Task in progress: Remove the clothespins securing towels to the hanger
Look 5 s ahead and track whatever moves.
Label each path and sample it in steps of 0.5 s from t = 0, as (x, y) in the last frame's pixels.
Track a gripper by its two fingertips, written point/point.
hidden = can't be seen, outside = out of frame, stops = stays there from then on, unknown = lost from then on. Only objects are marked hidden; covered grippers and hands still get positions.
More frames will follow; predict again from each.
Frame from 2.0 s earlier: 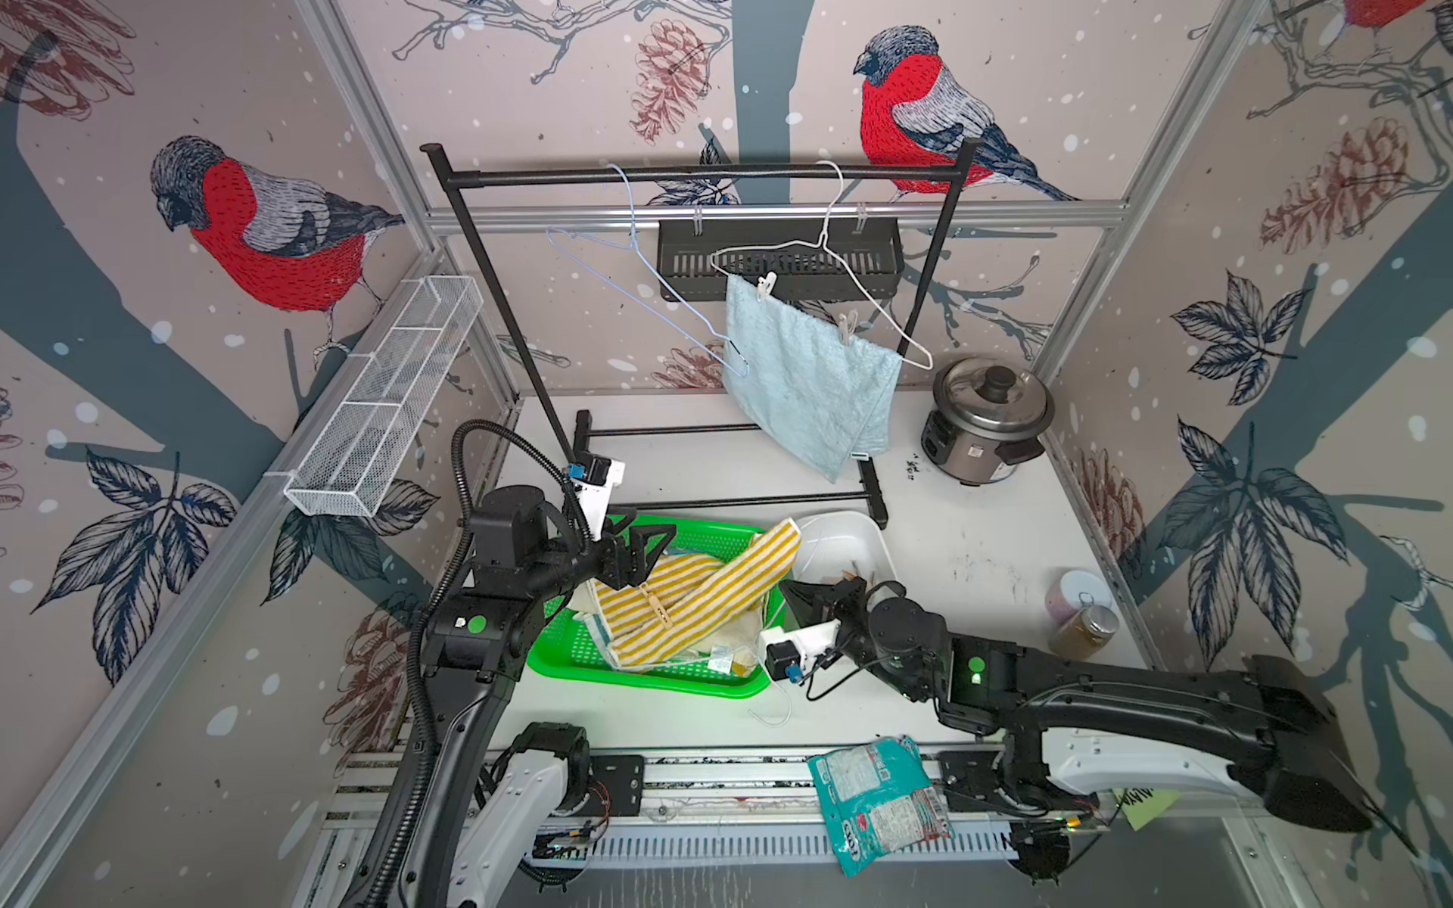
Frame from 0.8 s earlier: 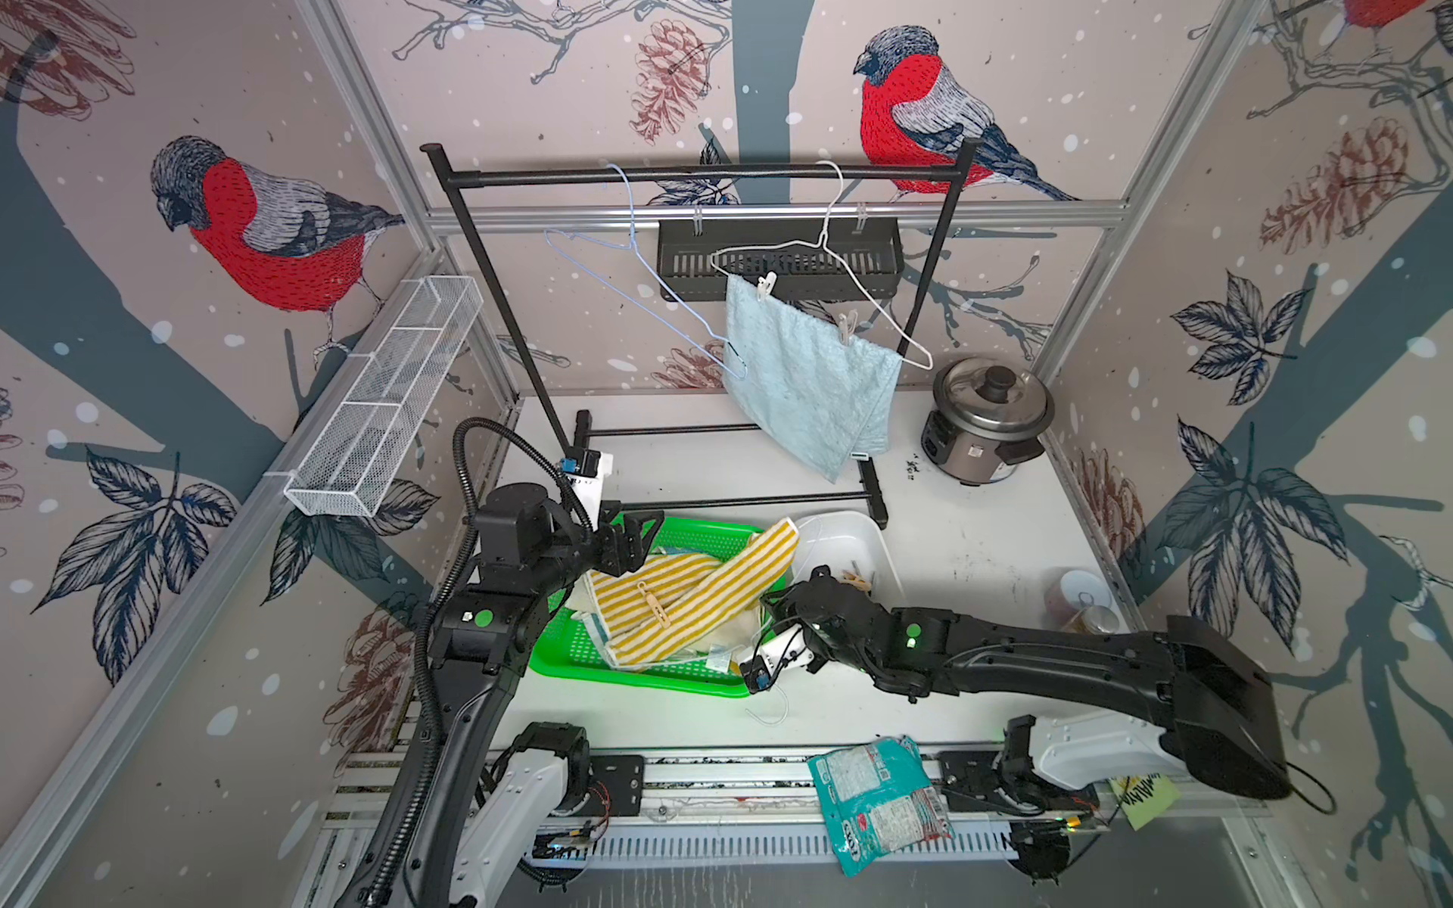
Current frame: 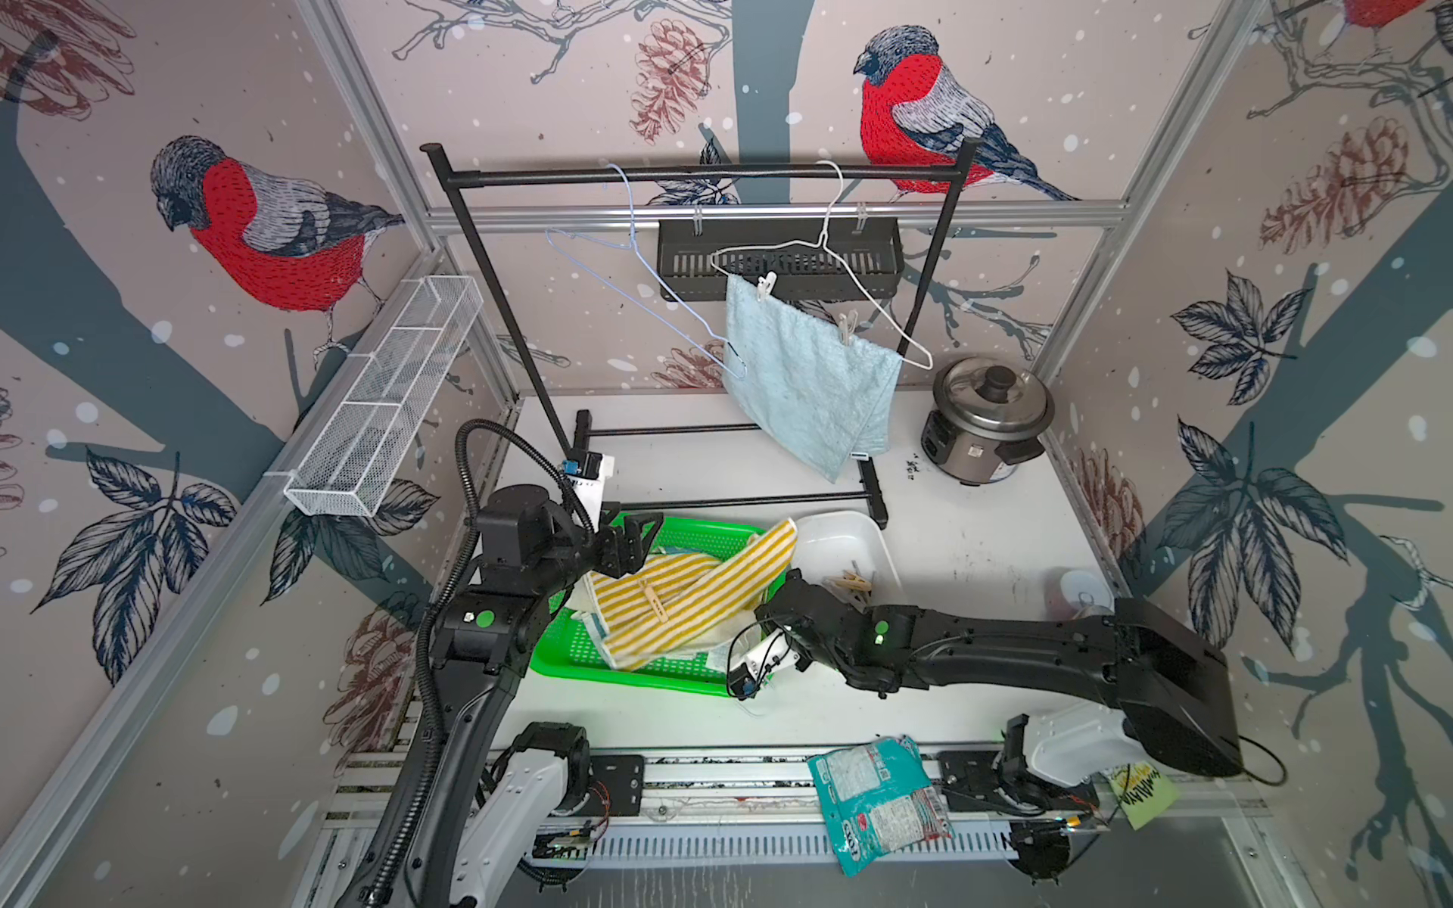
tan clothespin: (654, 602) (658, 561) (662, 540) (663, 531) (663, 533) (663, 533) (663, 536) (665, 536) (668, 533) (671, 530) (681, 523)
robot's left gripper: (621, 505)/(661, 517) (626, 502)/(666, 513) (648, 540)/(685, 544) (652, 528)/(686, 547) (659, 526)/(688, 555) (667, 526)/(691, 551) (672, 534)/(683, 546) (675, 535)/(679, 539) (668, 508)/(673, 513) (667, 500)/(673, 505) (691, 503)/(695, 510)
robot's right gripper: (761, 613)/(759, 610) (771, 582)/(770, 580) (788, 582)/(788, 580) (789, 579)/(789, 577) (787, 581)/(787, 579) (787, 581)/(786, 579) (787, 580)/(786, 578) (783, 581)/(782, 579) (767, 594)/(766, 591) (794, 625)/(779, 564) (779, 557)/(800, 492)

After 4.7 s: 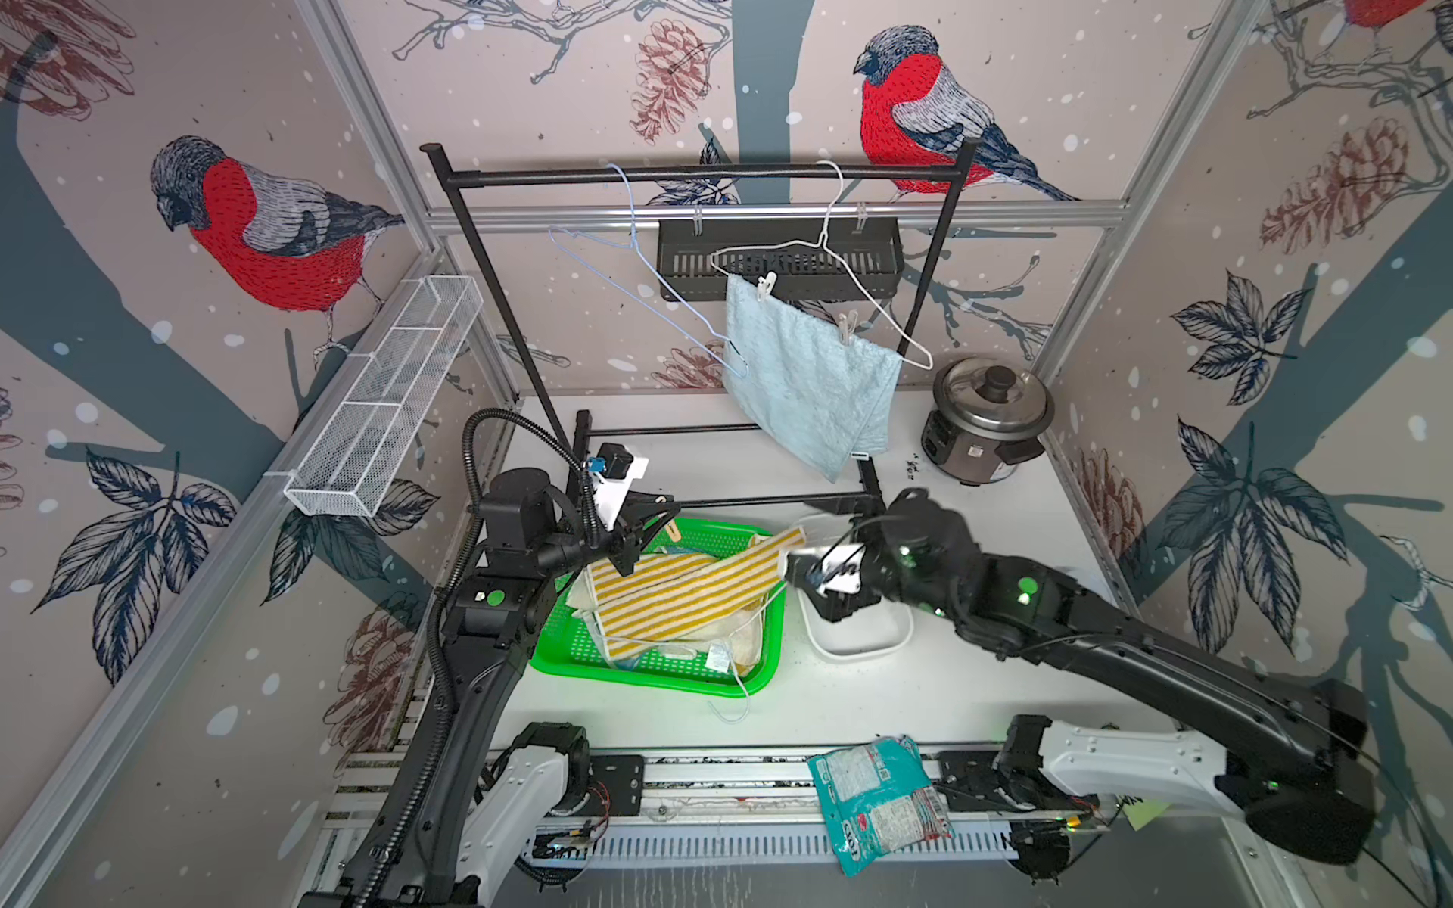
tan clothespin: (672, 529) (687, 518) (701, 508) (713, 499) (714, 499) (736, 487) (792, 506) (830, 560) (845, 581) stops
robot's left gripper: (674, 501)/(679, 506) (706, 504)/(710, 511) (707, 476)/(712, 481) (707, 471)/(712, 474) (704, 470)/(710, 473) (675, 453)/(709, 474) (602, 454)/(653, 464) (600, 453)/(652, 460) (591, 452)/(644, 455) (553, 475)/(609, 462) (544, 482)/(602, 467)
robot's right gripper: (798, 579)/(807, 507) (768, 541)/(789, 482) (728, 563)/(753, 501) (697, 519)/(724, 483) (701, 497)/(707, 490) (736, 491)/(743, 484) (841, 533)/(849, 530) (849, 582)/(871, 575) (824, 551)/(855, 525) (761, 646)/(753, 597) (739, 641)/(727, 611)

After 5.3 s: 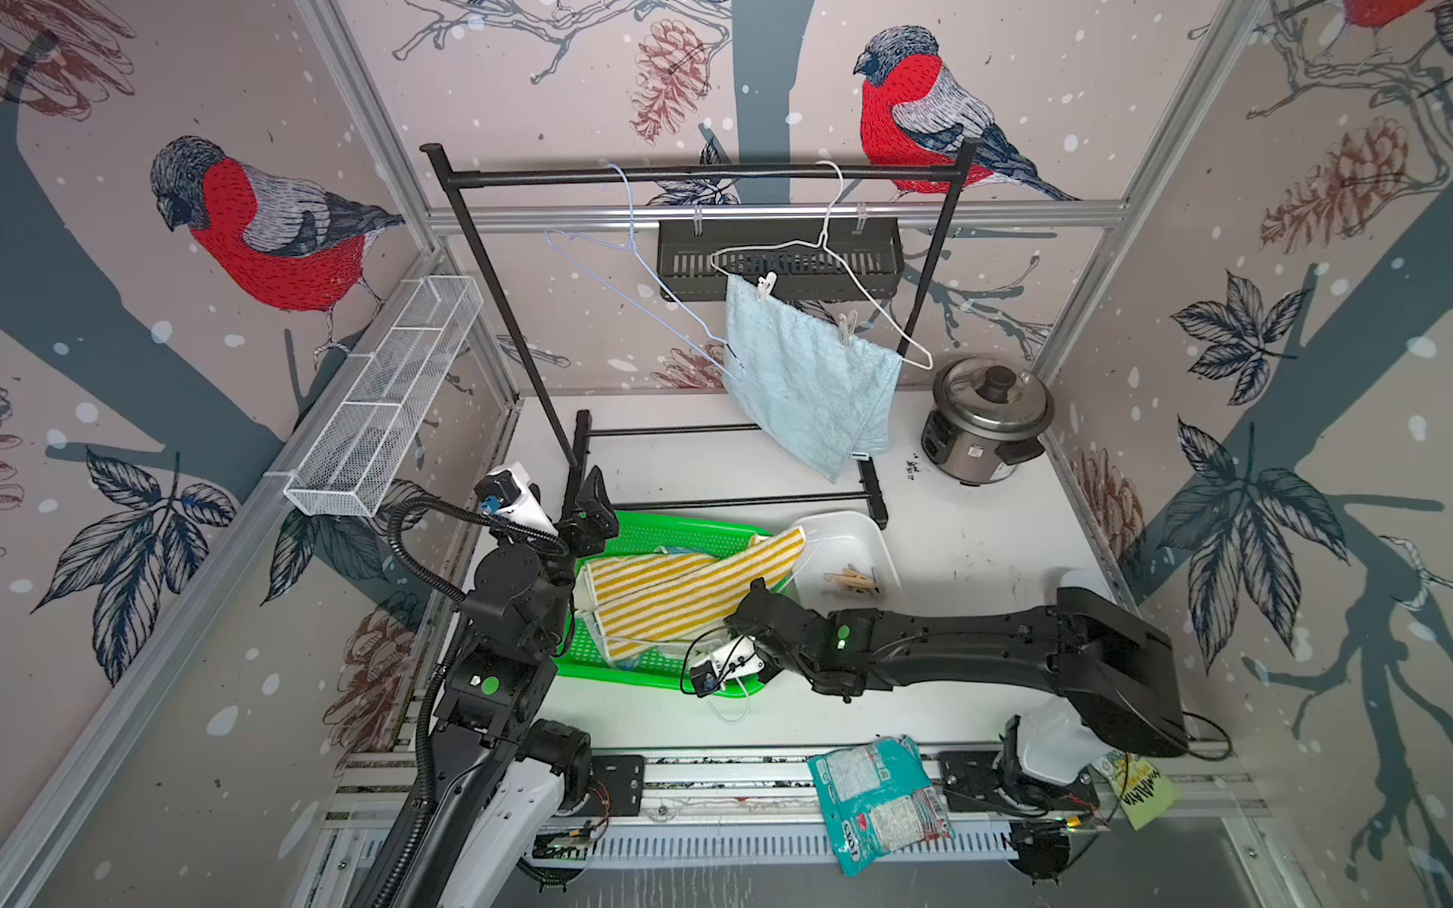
yellow striped towel: (686, 597) (686, 588) (689, 558) (690, 559) (690, 562) (690, 563) (690, 563) (697, 563) (676, 516) (594, 536) (605, 548)
white wire hanger: (702, 595) (704, 567) (723, 498) (725, 491) (726, 494) (726, 495) (726, 495) (735, 493) (762, 491) (787, 486) (811, 484)
robot's left gripper: (537, 485)/(595, 469) (521, 468)/(583, 457) (544, 501)/(587, 489) (633, 530)/(655, 513) (680, 515)/(692, 500) (685, 514)/(690, 507) (686, 510)/(687, 509) (674, 504)/(674, 504) (606, 444)/(607, 444) (526, 403)/(528, 404) (569, 438)/(571, 439)
robot's right gripper: (732, 629)/(728, 619) (714, 579)/(714, 576) (730, 492)/(731, 490) (722, 492)/(723, 490) (724, 503)/(725, 502) (726, 502)/(727, 500) (723, 505)/(724, 503) (732, 493)/(733, 491) (744, 485)/(746, 484) (768, 480)/(769, 479) (811, 489)/(813, 487)

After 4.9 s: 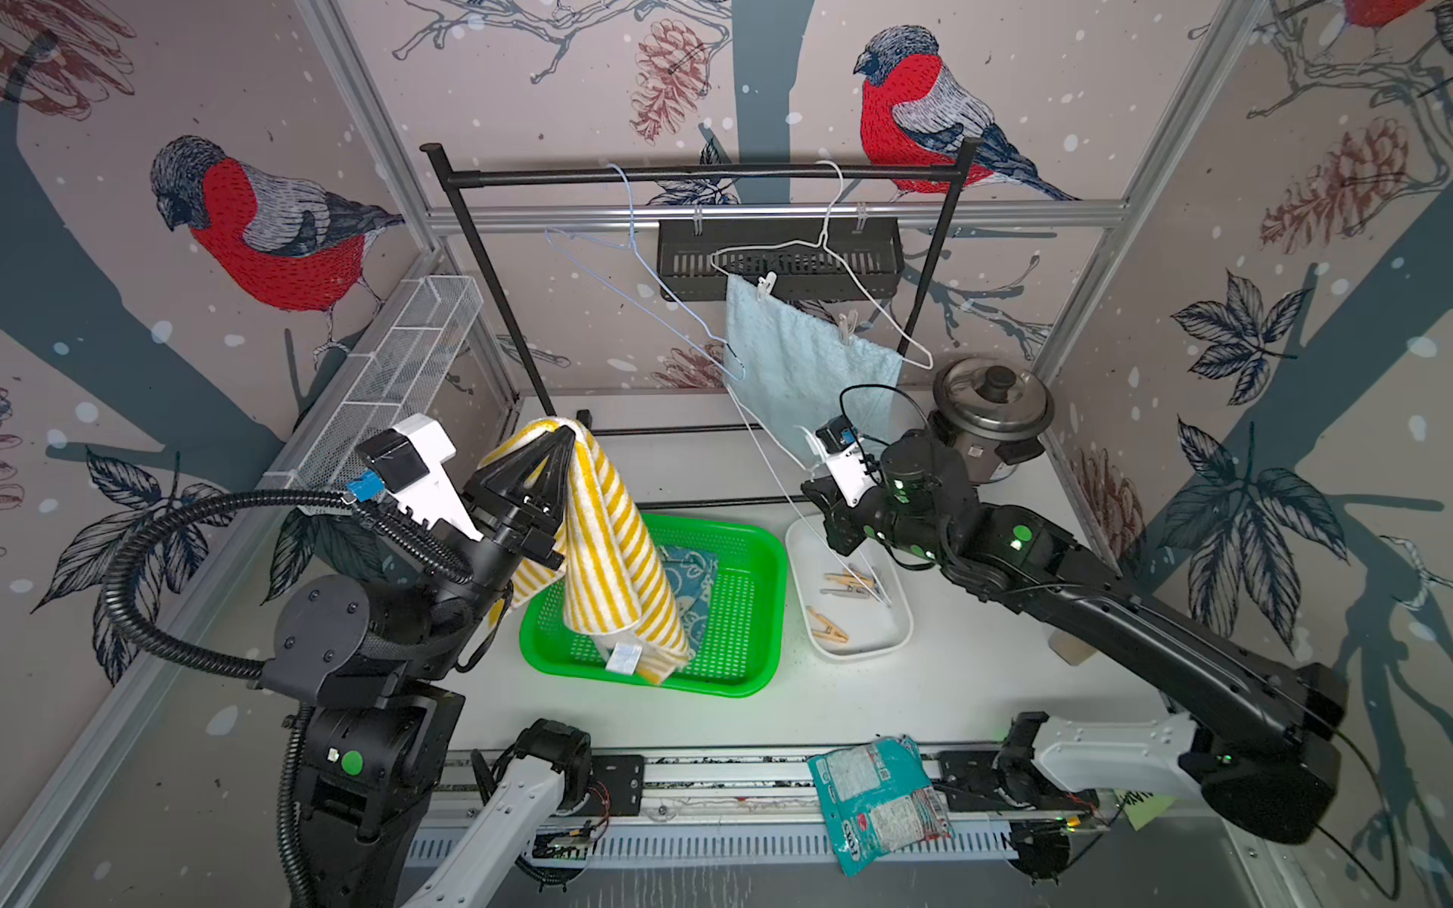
yellow striped towel: (595, 549) (647, 545) (667, 582) (672, 598) stops
white wire hanger: (808, 484) (820, 486) (818, 487) (817, 488) (808, 492) (798, 500) (793, 509) (791, 524) (792, 536) (792, 535) (785, 521)
robot's left gripper: (568, 426)/(569, 427) (602, 462)/(603, 463) (643, 526)/(645, 526) (641, 580)/(642, 579) (581, 532)/(618, 518) (673, 446)/(707, 480) (758, 451)/(772, 504) (775, 467)/(777, 487) (772, 474)/(772, 477) (760, 480)/(761, 482) (756, 474)/(757, 477)
robot's right gripper: (803, 489)/(805, 487) (821, 493)/(823, 491) (822, 494)/(823, 492) (819, 495)/(820, 494) (804, 503)/(805, 502) (807, 499)/(809, 498) (802, 511)/(803, 510) (790, 519)/(791, 517) (785, 526)/(801, 507) (831, 564)/(855, 524) (859, 565)/(860, 563)

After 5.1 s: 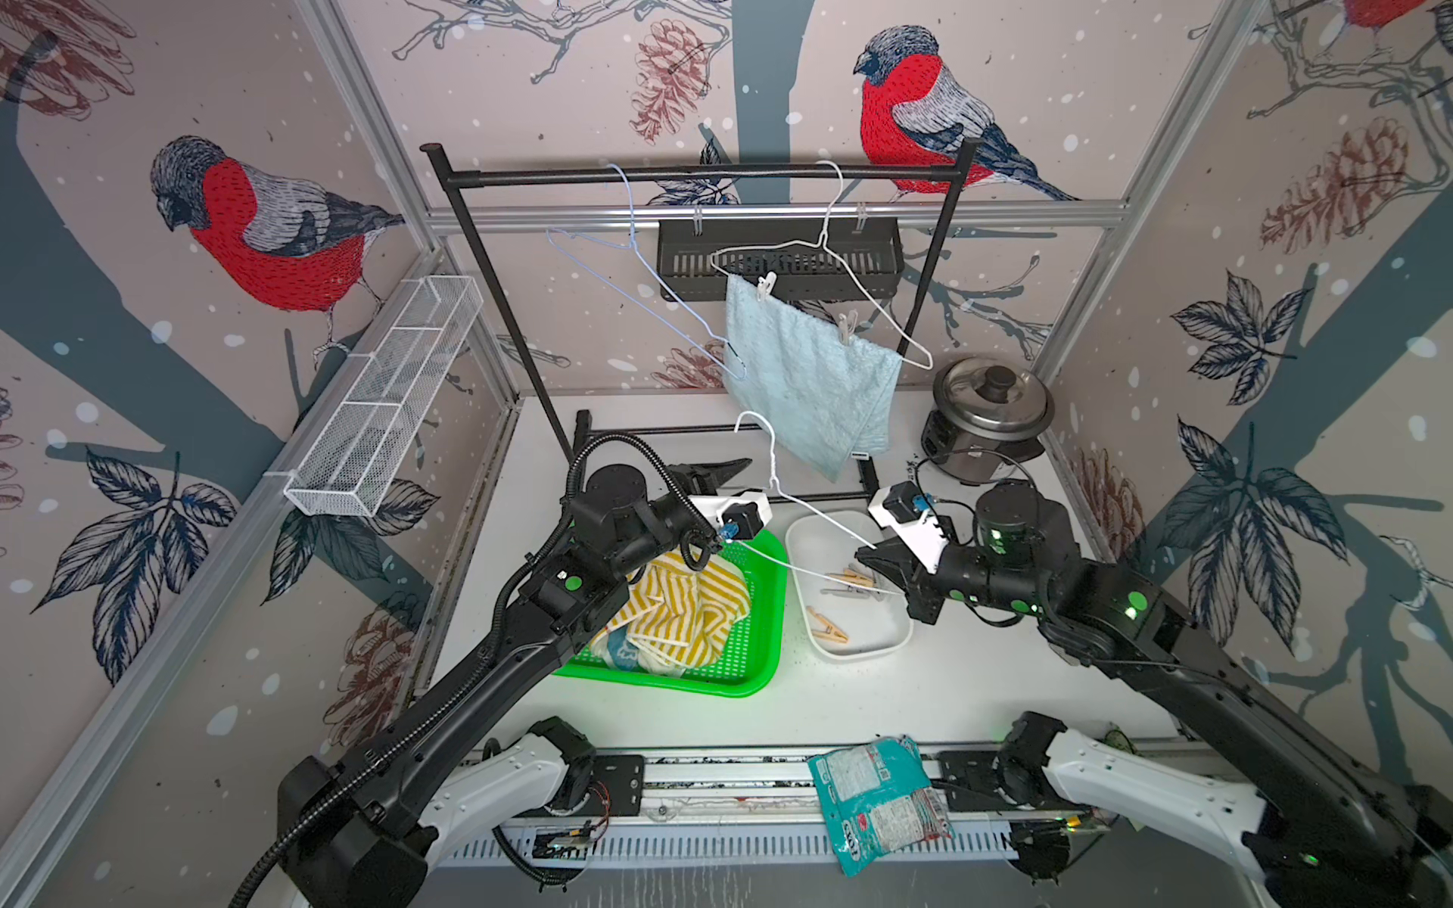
white wire hanger: (781, 515) (810, 473) (803, 412) (774, 344) (749, 289) (737, 279) (736, 287) stops
robot's left gripper: (750, 460)/(759, 487) (665, 448)/(708, 491) (597, 495)/(661, 514) (620, 487)/(681, 511) (629, 490)/(688, 518) (633, 495)/(692, 525) (632, 495)/(692, 525) (629, 498)/(690, 525) (626, 498)/(688, 523) (617, 502)/(680, 525) (605, 502)/(670, 523)
robot's right gripper: (858, 556)/(859, 554) (879, 521)/(880, 520) (872, 456)/(874, 454) (833, 383)/(834, 382) (799, 329)/(800, 328) (779, 314)/(780, 314) (781, 336)/(805, 316) (858, 308)/(898, 284) (862, 298)/(898, 278) (841, 285)/(854, 278) (835, 287)/(836, 286)

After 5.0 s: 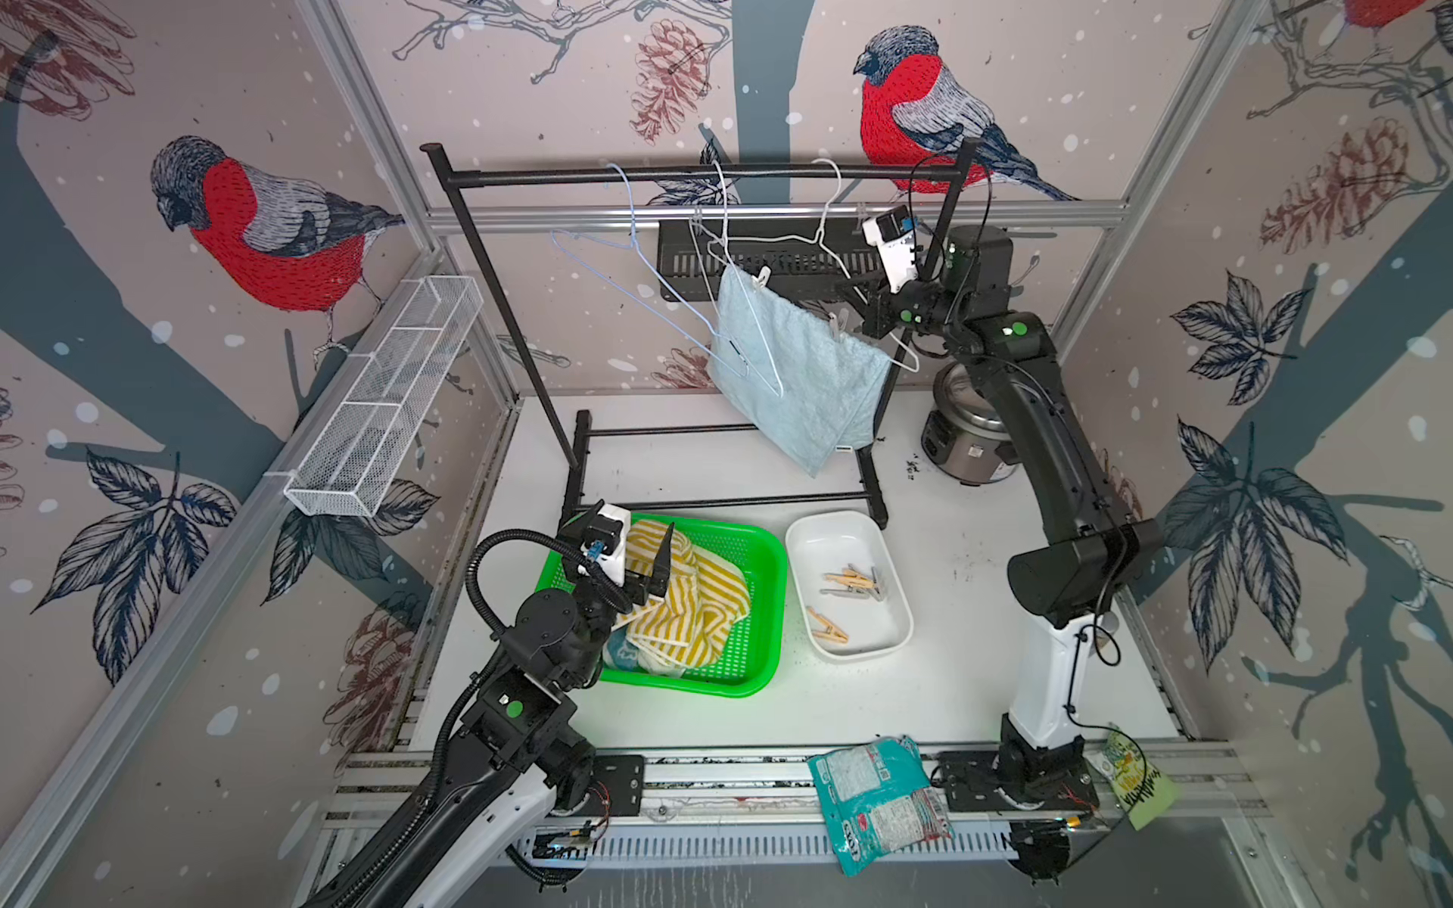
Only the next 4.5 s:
light blue towel: (797, 372) (815, 336) (865, 406) (863, 466) (777, 521) (732, 552) (717, 565) (713, 563) (713, 555) (713, 549)
white wire hanger: (817, 275) (845, 241) (891, 306) (890, 365) (794, 406) (728, 441) (693, 464) stops
white clothespin: (763, 277) (785, 234) (829, 298) (815, 357) (715, 422) (655, 462) (631, 482) (629, 491) stops
grey clothespin: (835, 322) (867, 297) (919, 371) (926, 425) (843, 460) (787, 481) (757, 492) (750, 488) (745, 474) (740, 468)
light blue wire hanger: (645, 277) (645, 277) (645, 277) (644, 279) (643, 284) (633, 288) (619, 291) stops
robot's left gripper: (605, 502)/(670, 523) (601, 502)/(668, 523) (597, 489)/(664, 511) (592, 442)/(657, 479) (553, 425)/(629, 479) (605, 451)/(657, 501) (642, 433)/(679, 472) (662, 440)/(673, 453) (669, 453)/(670, 455) (663, 457)/(664, 459)
robot's right gripper: (835, 286)/(836, 285) (865, 258)/(866, 256) (920, 330)/(922, 328) (954, 379)/(956, 378) (860, 415)/(861, 412) (749, 450)/(749, 447) (732, 468)/(732, 466) (725, 479)/(725, 476) (749, 491)/(755, 451) (785, 560)/(796, 503)

